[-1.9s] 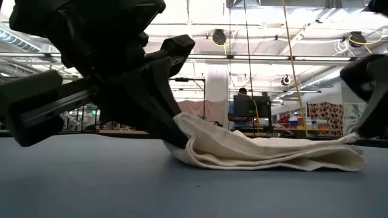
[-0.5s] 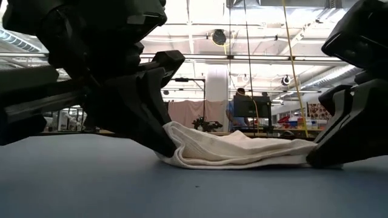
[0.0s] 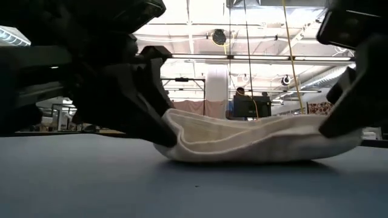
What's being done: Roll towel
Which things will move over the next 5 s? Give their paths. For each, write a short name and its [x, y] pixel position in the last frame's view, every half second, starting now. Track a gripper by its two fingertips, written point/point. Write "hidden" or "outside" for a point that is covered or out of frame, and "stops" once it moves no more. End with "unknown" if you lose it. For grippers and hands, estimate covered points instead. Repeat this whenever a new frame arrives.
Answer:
cream plaid towel: [255, 140] [240, 126] [240, 127] [239, 127] [242, 129] [254, 132] [257, 134] [253, 137] [250, 141] stops
robot's left gripper: [183, 129]/[173, 140] [169, 91]/[144, 116] [189, 106]/[187, 139] [203, 122]/[204, 155] [212, 114]/[212, 115] [224, 121]/[224, 120] [226, 133]/[227, 132] [220, 140]/[221, 140] [220, 140]/[222, 139] [221, 128]/[229, 123] [213, 87]/[214, 91]
robot's right gripper: [320, 131]/[319, 132] [299, 98]/[298, 100] [285, 98]/[285, 99] [283, 98]/[283, 100] [288, 101]/[288, 103] [380, 59]/[341, 75] [356, 137]/[319, 126] [298, 132]/[284, 120] [284, 142]/[278, 130] [284, 163]/[283, 154] [285, 164]/[286, 161]

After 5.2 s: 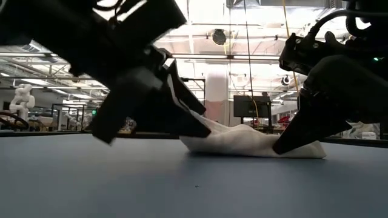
robot's left gripper: [206, 108]/[210, 129] [213, 121]/[209, 151] [216, 140]/[217, 156] [205, 102]/[207, 125] [206, 113]/[202, 146] [213, 130]/[212, 156] [215, 141]/[215, 163] [218, 159]/[218, 163] [219, 159]/[221, 156] [216, 161]/[218, 159] [213, 142]/[216, 136]
robot's right gripper: [284, 164]/[285, 161] [281, 164]/[282, 161] [281, 165]/[282, 162] [280, 164]/[282, 162] [277, 165]/[280, 164] [278, 166]/[280, 164] [278, 166]/[281, 165] [280, 148]/[280, 147] [308, 119]/[293, 113] [284, 153]/[279, 147] [288, 163]/[285, 161]

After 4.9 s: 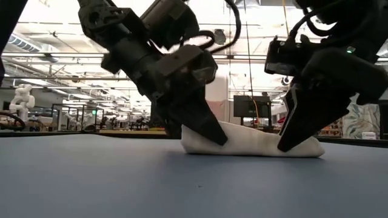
robot's left gripper: [215, 153]/[219, 147] [227, 86]/[229, 80] [217, 115]/[221, 127] [216, 123]/[219, 135] [216, 122]/[216, 138] [221, 121]/[223, 138] [218, 132]/[220, 147] [213, 149]/[216, 157] [212, 162]/[213, 162] [212, 159]/[214, 154] [211, 159]/[213, 154]
robot's right gripper: [287, 162]/[284, 159] [285, 155]/[285, 155] [275, 147]/[275, 148] [274, 147]/[274, 147] [273, 146]/[273, 146] [272, 145]/[272, 146] [272, 145]/[272, 146] [273, 144]/[272, 145] [297, 113]/[283, 113] [314, 147]/[294, 132] [284, 156]/[279, 151]

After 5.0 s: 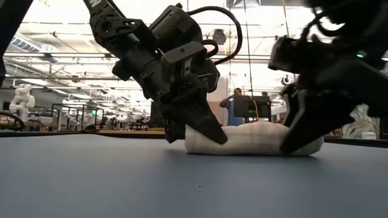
cream plaid towel: [254, 139] [253, 137] [254, 138] [254, 139] [255, 140] [262, 134] [268, 133] [266, 137] [266, 138] [271, 134] [271, 132]
robot's left gripper: [211, 159]/[213, 154] [212, 125]/[214, 117] [218, 91]/[220, 90] [211, 118]/[215, 131] [213, 140]/[218, 152] [223, 147]/[225, 145] [226, 141]/[228, 136] [227, 140]/[229, 136] [227, 140]/[229, 136] [231, 127]/[236, 116] [235, 85]/[232, 79]
robot's right gripper: [284, 156]/[279, 151] [294, 161]/[293, 162] [293, 159]/[292, 161] [290, 158]/[289, 160] [285, 155]/[284, 157] [293, 131]/[290, 134] [322, 100]/[296, 99] [297, 134]/[283, 123] [295, 145]/[284, 135] [305, 164]/[301, 160] [306, 167]/[305, 166]

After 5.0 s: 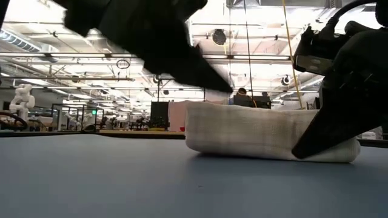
cream plaid towel: [271, 132] [275, 132] [279, 132] [284, 131] [287, 131] [287, 138] [286, 141] [285, 142] [286, 140] stops
robot's left gripper: [235, 85]/[232, 79] [230, 103]/[229, 112] [229, 136]/[229, 152] [233, 155]/[233, 156] [226, 160]/[224, 155] [225, 160]/[224, 156] [225, 161]/[223, 156] [224, 161]/[223, 156] [226, 128]/[221, 117] [220, 92]/[200, 91] [230, 95]/[212, 119]
robot's right gripper: [306, 167]/[305, 166] [306, 167]/[306, 167] [305, 167]/[305, 166] [323, 118]/[307, 122] [323, 88]/[296, 86] [308, 117]/[290, 109] [307, 135]/[296, 126] [306, 159]/[299, 148] [312, 158]/[312, 159] [311, 152]/[313, 158] [315, 152]/[317, 159]

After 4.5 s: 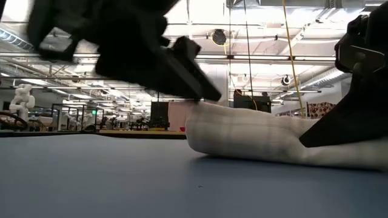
robot's left gripper: [220, 92]/[200, 91] [230, 95]/[212, 119] [236, 118]/[219, 140] [228, 135]/[225, 138] [214, 141]/[212, 139] [222, 133]/[221, 130] [239, 122]/[240, 114] [238, 103]/[228, 106] [252, 102]/[245, 114] [256, 137]/[254, 156] [247, 158]/[245, 157]
robot's right gripper: [311, 152]/[313, 158] [315, 152]/[317, 159] [317, 151]/[318, 159] [312, 138]/[310, 147] [352, 57]/[310, 64] [331, 121]/[306, 113] [320, 156]/[310, 149] [319, 157]/[313, 154] [319, 157]/[313, 155] [321, 151]/[314, 150] [324, 92]/[306, 99]

